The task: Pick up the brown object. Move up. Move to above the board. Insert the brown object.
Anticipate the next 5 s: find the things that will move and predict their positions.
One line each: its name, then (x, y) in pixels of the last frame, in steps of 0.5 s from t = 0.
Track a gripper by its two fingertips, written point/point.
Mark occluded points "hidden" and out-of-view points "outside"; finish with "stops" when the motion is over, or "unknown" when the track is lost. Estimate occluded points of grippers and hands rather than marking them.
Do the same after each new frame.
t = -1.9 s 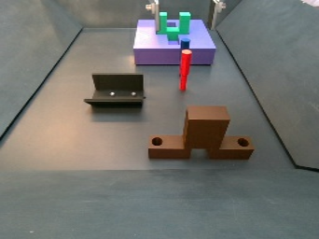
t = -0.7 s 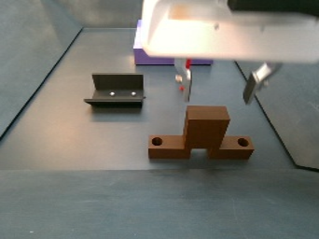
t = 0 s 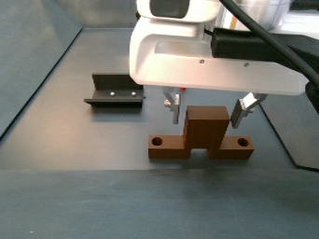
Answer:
brown T-shaped block with two holes: (203, 135) (203, 135) (203, 135) (205, 133) (204, 130) (204, 129) (209, 121) (223, 73) hidden hidden hidden
gripper: (175, 118)/(230, 123) (177, 118)/(231, 122) (182, 125)/(233, 129) (195, 125)/(218, 127) (195, 121)/(218, 122) (193, 120)/(216, 122) (195, 117)/(218, 119) (205, 71)/(233, 73) outside outside outside

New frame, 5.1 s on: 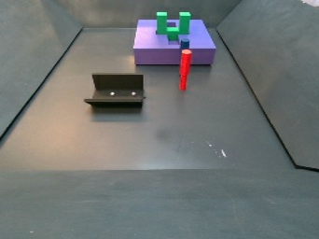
brown T-shaped block with two holes: hidden hidden hidden hidden hidden (189, 1) (176, 2) (172, 4) (172, 7) (174, 11) (173, 17)
gripper: outside outside outside outside outside outside outside outside outside outside outside/(172, 3)

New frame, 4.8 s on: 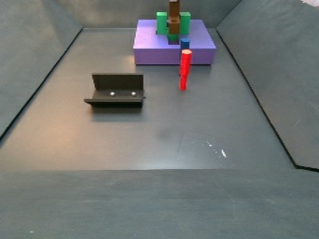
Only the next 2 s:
brown T-shaped block with two holes: (174, 15) (173, 20) (173, 23) (175, 24) (172, 26)
gripper: outside (172, 1)/(172, 5) (166, 5)/(166, 9) (171, 5)/(171, 9) (167, 11)/(167, 15)

